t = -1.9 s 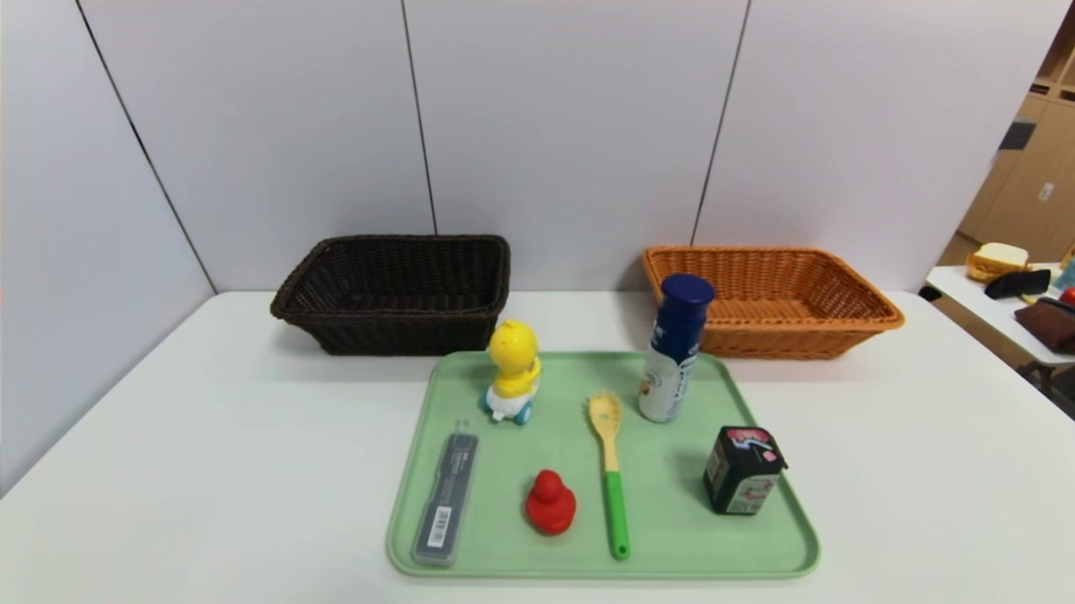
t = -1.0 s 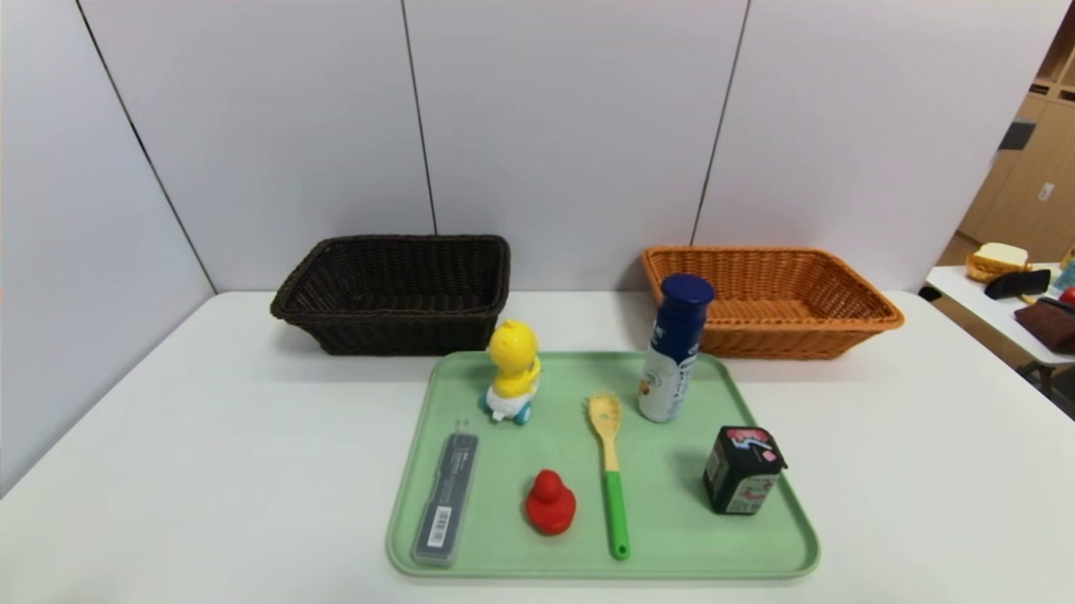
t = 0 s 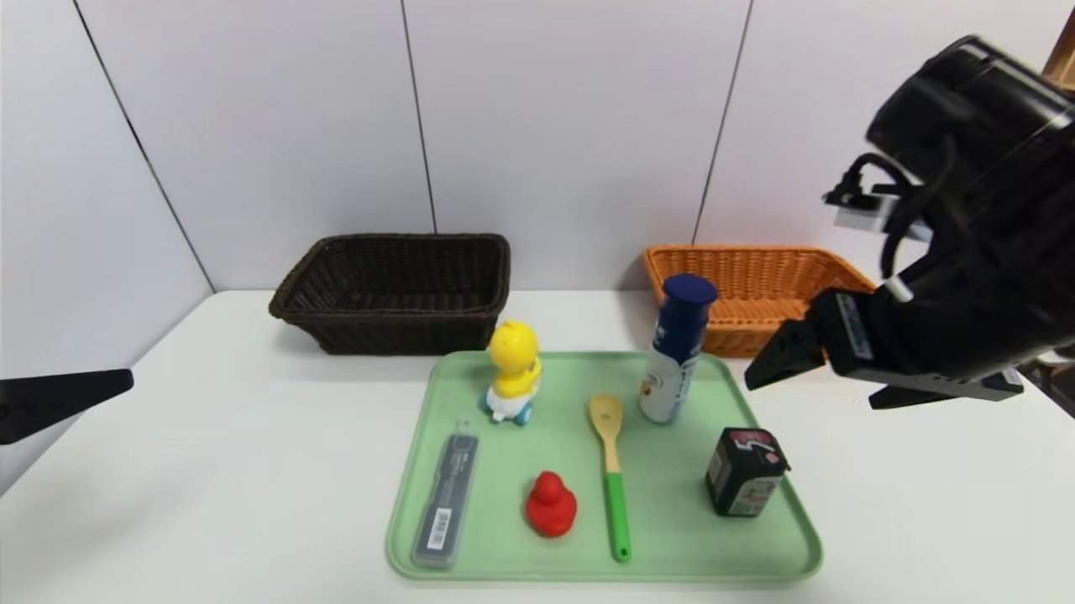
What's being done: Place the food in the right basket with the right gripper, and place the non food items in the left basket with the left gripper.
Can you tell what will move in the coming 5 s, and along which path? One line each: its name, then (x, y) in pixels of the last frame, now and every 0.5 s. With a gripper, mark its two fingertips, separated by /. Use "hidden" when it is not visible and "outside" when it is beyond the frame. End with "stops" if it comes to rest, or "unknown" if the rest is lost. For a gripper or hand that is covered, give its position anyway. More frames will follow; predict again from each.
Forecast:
small black box: (744, 470) (744, 470) (744, 470) (744, 470) (744, 470) (745, 469) (746, 468) (810, 390) (828, 232) (797, 249) (801, 282)
robot's left gripper: outside/(103, 380) outside/(107, 397) outside/(103, 410) outside/(94, 429) outside/(90, 442) outside/(94, 453) outside/(99, 458) outside/(98, 476) (3, 492)/(110, 486) (1, 462)/(110, 452) (6, 466)/(114, 457)
robot's right gripper: (770, 376)/(887, 396) (729, 439)/(843, 442) (717, 473)/(828, 475) (701, 478)/(806, 482) (691, 474)/(792, 483) (699, 474)/(786, 482) (721, 473)/(766, 478) (773, 412)/(821, 421) (826, 201)/(865, 212) (787, 235)/(819, 244) (794, 267)/(827, 275)

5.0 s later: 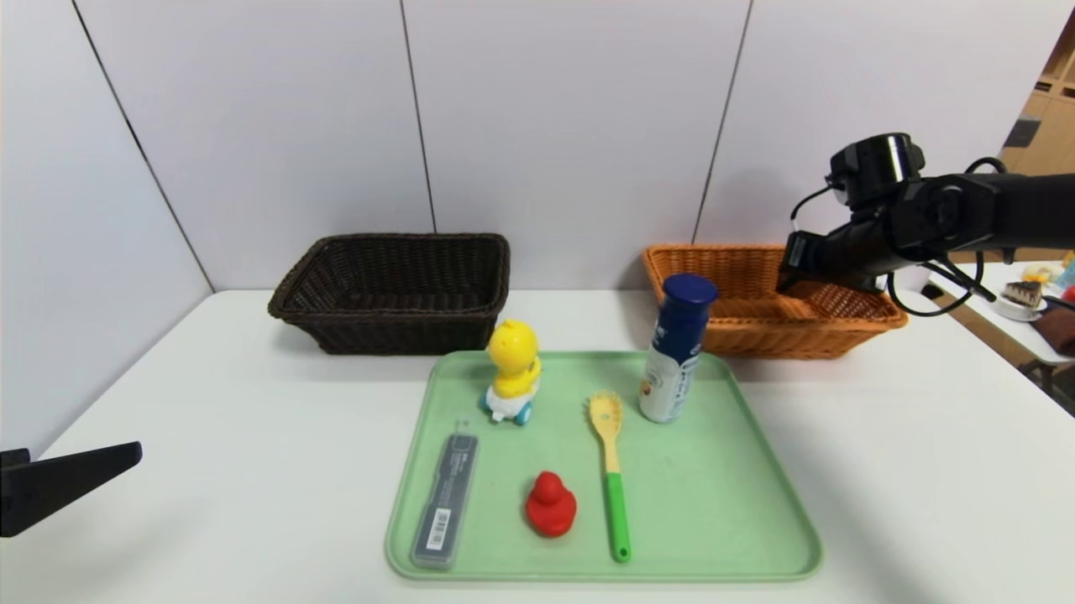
small black box: (801, 282) (779, 305) stops
robot's left gripper: (6, 466)/(114, 457) (13, 468)/(122, 458) (35, 475)/(138, 467) (47, 478)/(146, 472) (46, 489)/(145, 485) (48, 497)/(146, 492) stops
robot's right gripper: (794, 267)/(827, 275) (780, 261)/(835, 277) (777, 211)/(841, 243) (781, 203)/(867, 235) (788, 295)/(892, 324) (786, 433)/(883, 437) (721, 464)/(804, 437) (687, 453)/(766, 423) (668, 433)/(747, 406) (656, 396)/(733, 377) (630, 371)/(702, 358)

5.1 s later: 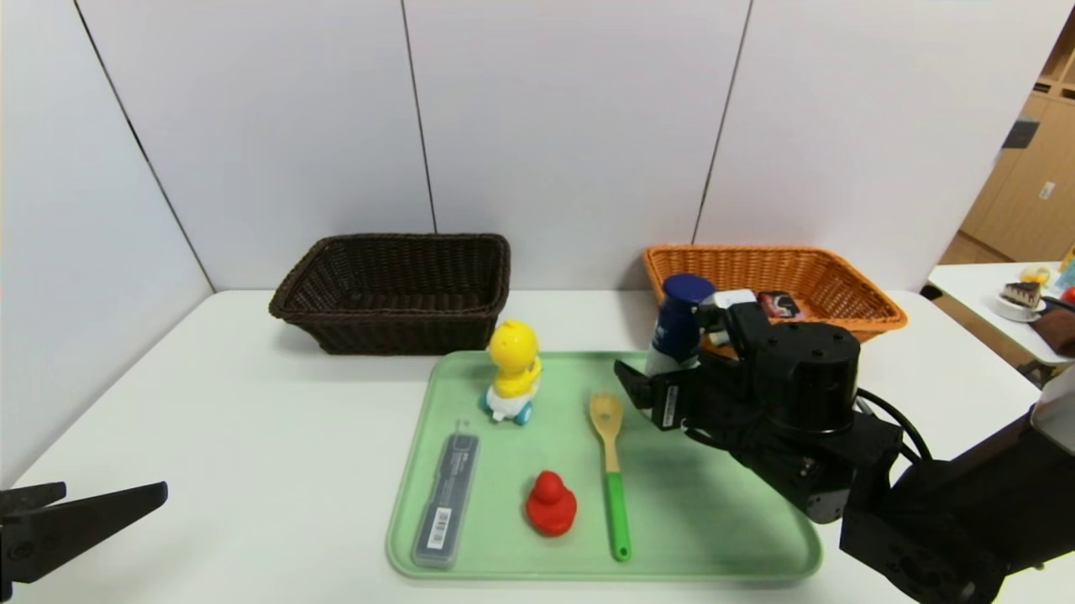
blue and white bottle: (675, 347) (672, 344) (670, 340) (675, 323) (744, 200) (786, 164) (768, 191) (756, 216) (749, 237) (743, 259) (744, 261)
robot's left gripper: (42, 502)/(141, 498) (40, 508)/(139, 505) (37, 518)/(135, 517) (37, 518)/(135, 517) (39, 520)/(138, 519) (39, 520)/(137, 519) (38, 520)/(137, 518) (41, 519)/(140, 516) (46, 521)/(145, 518) (44, 507)/(143, 504) (81, 439)/(179, 433)
robot's right gripper: (627, 367)/(698, 355) (626, 365)/(694, 354) (643, 357)/(676, 351) (645, 340)/(678, 335) (685, 209)/(721, 213) (759, 183)/(794, 181) (745, 204)/(776, 203) (726, 243)/(754, 243) (721, 254)/(756, 254) (721, 238)/(774, 238) (778, 225)/(848, 230)

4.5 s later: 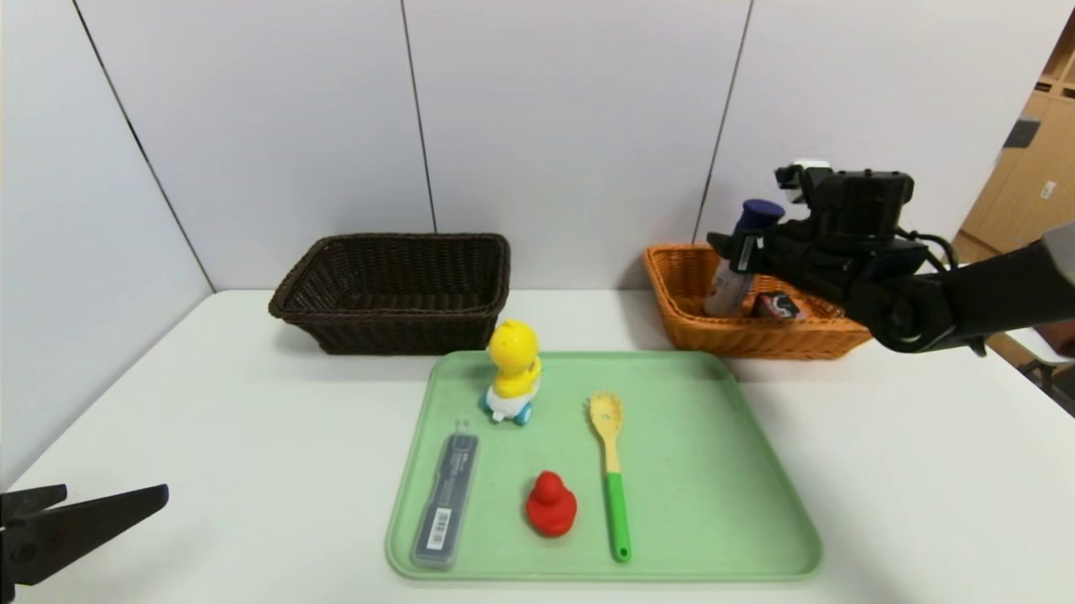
robot's left gripper: (43, 502)/(143, 498) (87, 436)/(184, 431) (237, 379)/(332, 374) (335, 444)/(451, 451) (391, 470)/(500, 477) (410, 486)/(511, 497) (414, 493)/(512, 505) (422, 494)/(518, 505) (423, 490)/(517, 499) (443, 489)/(501, 494) (456, 493)/(484, 495)
robot's right gripper: (723, 236)/(777, 235) (784, 230)/(855, 236) (885, 332)/(974, 343) (953, 413)/(1051, 418) (977, 445)/(1073, 447) (973, 450)/(1069, 453) (944, 430)/(1039, 433) (948, 427)/(1044, 431) (950, 432)/(1045, 435) (949, 434)/(1044, 437) (948, 442)/(1042, 445)

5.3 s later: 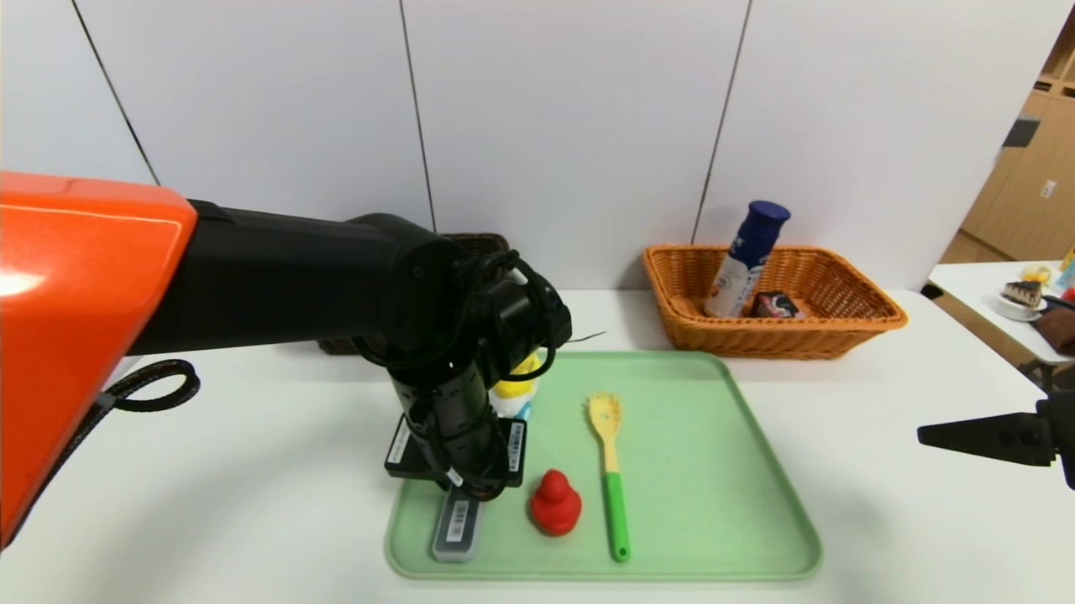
gray plastic case: (464, 490) (424, 456) (329, 252) (334, 260) (339, 269) (343, 277) (344, 282) (363, 301) stops
robot's left gripper: (455, 484)/(484, 487) (413, 454)/(447, 455) (314, 254)/(344, 239) (325, 231)/(345, 218) (332, 269)/(350, 259) (335, 280)/(353, 270) (335, 281)/(354, 273) (324, 282)/(364, 264) (318, 241)/(375, 213) (324, 320)/(401, 308) (369, 350)/(447, 370)
robot's right gripper: (949, 444)/(1043, 446) (949, 449)/(1044, 452) (949, 449)/(1044, 451) (951, 447)/(1045, 450) (974, 480)/(1059, 476) (983, 440)/outside (949, 363)/(1044, 365) (950, 365)/(1044, 367) (948, 381)/(1042, 382) (950, 396)/(1043, 396) (949, 406)/(1041, 405)

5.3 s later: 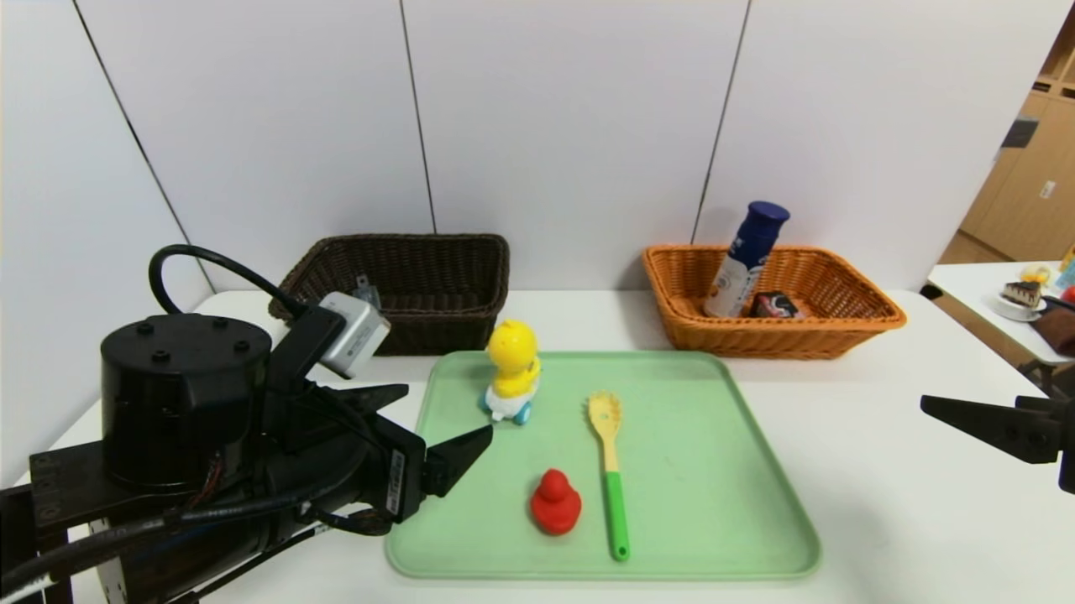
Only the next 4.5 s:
robot's left gripper: (401, 394)/(480, 432) (429, 392)/(510, 423) (452, 388)/(530, 414) (478, 381)/(553, 403) (477, 381)/(550, 399) (480, 376)/(550, 392) (481, 370)/(550, 384) (496, 369)/(538, 377) (503, 371)/(534, 377) (512, 368)/(543, 375)
robot's right gripper: (949, 412)/(1042, 410) (960, 430)/(1052, 426) (959, 443)/(1051, 437) (959, 444)/(1051, 438) (955, 455)/(1047, 448) (954, 462)/(1046, 454) (952, 472)/(1044, 462) stops

